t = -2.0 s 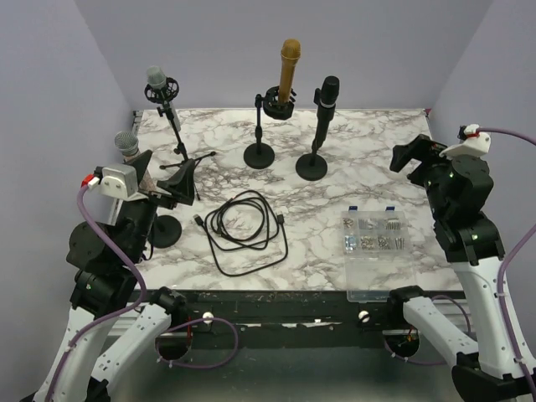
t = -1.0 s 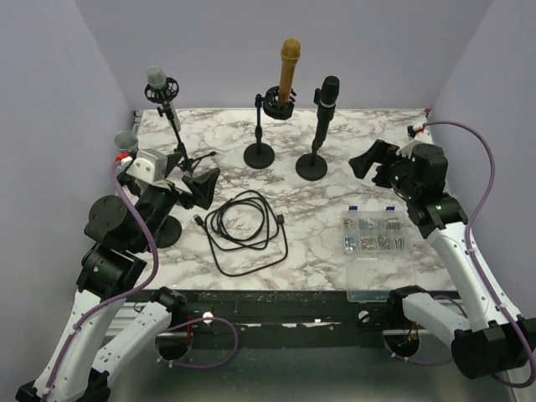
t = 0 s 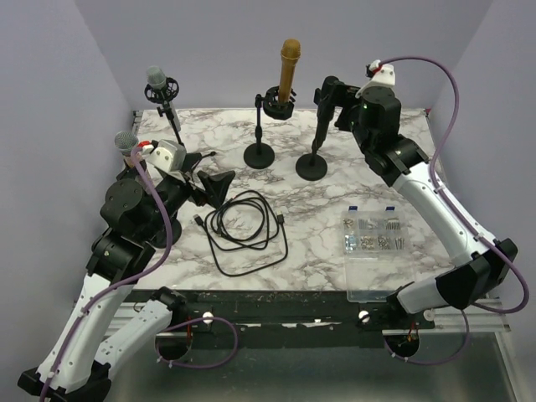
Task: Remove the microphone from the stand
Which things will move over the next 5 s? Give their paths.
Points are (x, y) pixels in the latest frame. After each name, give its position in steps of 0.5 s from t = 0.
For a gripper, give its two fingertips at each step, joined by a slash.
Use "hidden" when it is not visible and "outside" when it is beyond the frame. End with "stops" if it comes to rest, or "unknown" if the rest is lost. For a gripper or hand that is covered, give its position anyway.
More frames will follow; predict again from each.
black handheld microphone: (326, 111) (326, 111) (326, 112) (325, 115) (323, 128) (320, 143) (318, 147) (318, 150) (317, 152) (321, 147) (331, 111)
black round-base stand with clip: (315, 139) (315, 139) (315, 139) (314, 141) (311, 153) (309, 169) (306, 172) stops
robot's left gripper: (205, 154)/(235, 171) (210, 155)/(239, 172) (217, 154)/(245, 171) (231, 157)/(256, 174) (240, 157)/(263, 171) (263, 136)/(284, 152) (299, 113)/(310, 139) (303, 127)/(306, 155) (309, 133)/(308, 157) (306, 144)/(306, 149) (304, 141)/(306, 149)
robot's right gripper: (322, 102)/(354, 108) (320, 93)/(349, 97) (323, 95)/(340, 97) (321, 101)/(338, 101) (317, 116)/(333, 112) (310, 136)/(324, 127) (308, 145)/(321, 135) (307, 147)/(319, 136) (307, 147)/(319, 136) (309, 141)/(321, 131) (316, 96)/(331, 86)

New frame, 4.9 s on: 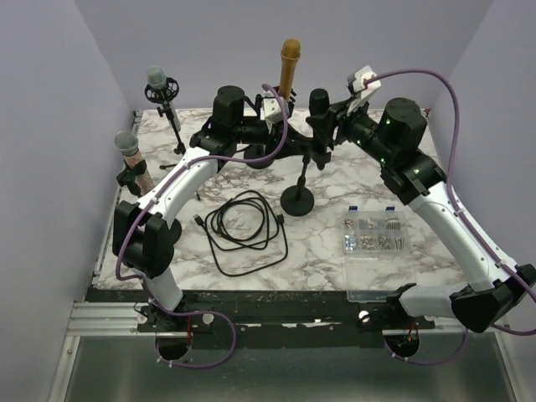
black handheld microphone: (320, 127) (363, 64) (380, 91) (381, 129) (376, 139) (371, 139) (366, 140) (363, 140) (360, 140) stops
robot's left gripper: (304, 141)/(305, 149) (303, 139)/(306, 150) (293, 129)/(303, 155) (253, 107)/(277, 131) (233, 146)/(259, 166) (235, 142)/(261, 164) (236, 143)/(262, 165) (238, 145)/(263, 166) (240, 145)/(265, 168) (242, 147)/(267, 170) (248, 150)/(272, 174)
robot's right gripper: (308, 117)/(322, 107) (355, 40)/(375, 33) (368, 71)/(387, 71) (377, 114)/(391, 115) (371, 123)/(384, 123) (364, 126)/(376, 126) (359, 129)/(371, 128) (353, 130)/(376, 131) (350, 132)/(373, 145) (341, 135)/(353, 146) (316, 139)/(322, 150)

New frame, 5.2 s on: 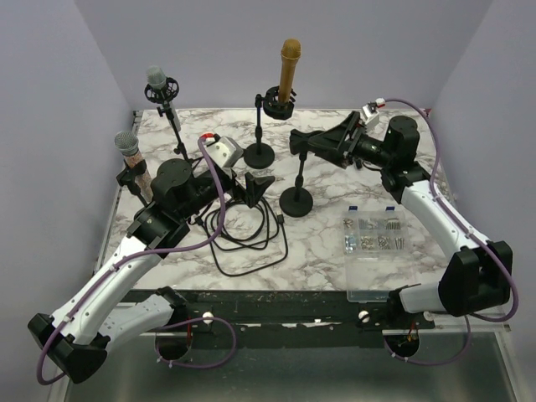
black round-base stand with clip: (302, 173) (302, 173) (304, 170) (306, 166) (311, 152) (321, 120) (324, 108) stops
robot's left gripper: (251, 152)/(275, 177) (251, 152)/(275, 177) (251, 153)/(275, 178) (252, 155)/(276, 180) (251, 154)/(275, 179) (251, 154)/(276, 178) (249, 152)/(274, 176) (235, 147)/(263, 170) stops
robot's right gripper: (310, 140)/(316, 152) (305, 139)/(310, 149) (302, 162)/(307, 170) (301, 160)/(304, 167) (315, 127)/(317, 135) (328, 88)/(329, 97) (331, 82)/(336, 99) (340, 75)/(350, 92) (319, 66)/(338, 73) (284, 72)/(308, 70) (276, 78)/(295, 77)

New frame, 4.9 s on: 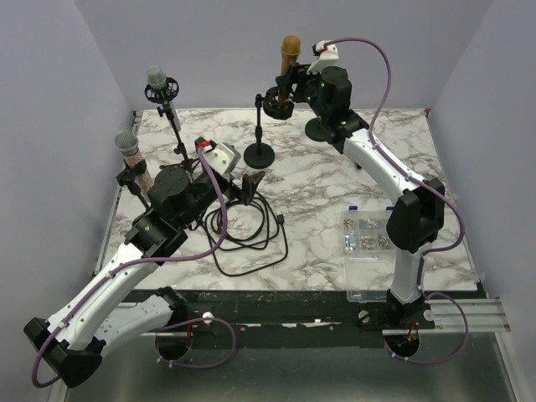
gold microphone: (288, 69) (304, 53) (321, 35) hidden (379, 133) (376, 138) stops
robot's left gripper: (237, 148)/(265, 171) (239, 149)/(267, 173) (237, 149)/(265, 172) (241, 150)/(268, 173) (243, 151)/(270, 173) (243, 151)/(270, 173) (244, 152)/(270, 174) (244, 152)/(271, 174) (244, 152)/(270, 174) (237, 149)/(265, 170) (215, 142)/(249, 156)
robot's right gripper: (277, 78)/(298, 76) (279, 68)/(291, 66) (334, 29)/(349, 28) (381, 79)/(394, 79) (376, 130)/(386, 129) (369, 139)/(379, 139) (367, 140)/(377, 141) (363, 137)/(385, 139) (376, 103)/(402, 111) (313, 142)/(327, 155) (273, 144)/(284, 153)

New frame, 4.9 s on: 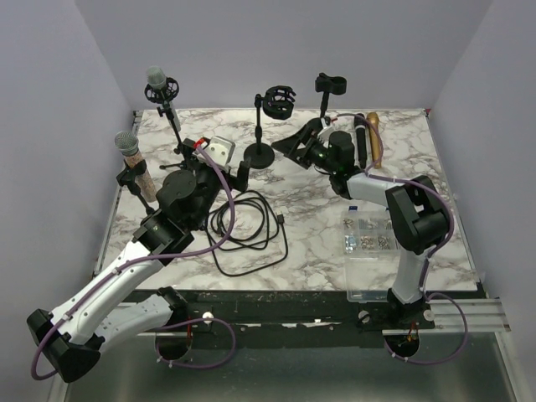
black round-base stand with shock mount: (267, 127) (267, 127) (267, 127) (267, 127) (267, 127) (267, 127) (267, 127) (267, 128) (267, 131) (267, 135) (268, 138)
robot's left gripper: (216, 143)/(250, 157) (221, 144)/(254, 159) (241, 133)/(269, 144) (250, 97)/(270, 88) (245, 100)/(261, 84) (249, 102)/(263, 89) (252, 98)/(258, 92) (254, 100)/(259, 96) (254, 111)/(258, 107) (256, 114)/(260, 110) (257, 126)/(261, 122)
robot's right gripper: (273, 145)/(284, 154) (274, 129)/(285, 138) (289, 148)/(309, 153) (307, 173)/(328, 176) (319, 175)/(343, 173) (335, 173)/(362, 172) (336, 176)/(364, 174) (334, 177)/(362, 175) (329, 180)/(356, 178) (327, 181)/(353, 180) (326, 181)/(352, 181)

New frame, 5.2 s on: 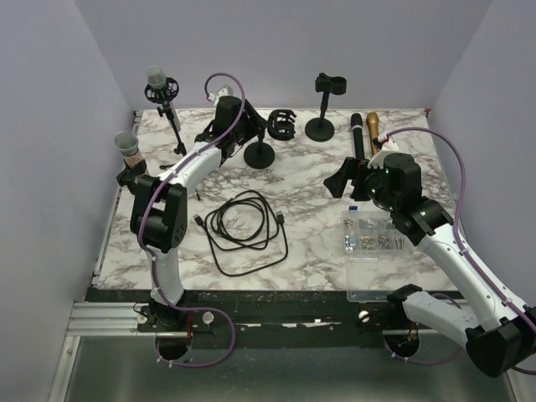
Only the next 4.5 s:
black round-base stand with shock mount: (269, 140) (266, 137) (266, 137) (266, 137) (266, 137) (266, 137) (266, 134) (268, 128) (276, 122) (281, 119)
robot's left gripper: (255, 131)/(266, 123) (248, 103)/(271, 94) (225, 116)/(251, 121) (180, 154)/(214, 162) (177, 156)/(211, 167) (178, 156)/(213, 167) stops
robot's right gripper: (326, 181)/(352, 181) (314, 183)/(337, 186) (293, 177)/(312, 184) (273, 138)/(286, 151) (277, 123)/(286, 141) (276, 120)/(281, 136) (275, 120)/(278, 133) (278, 109)/(281, 122) (290, 101)/(293, 115) (289, 104)/(294, 122)

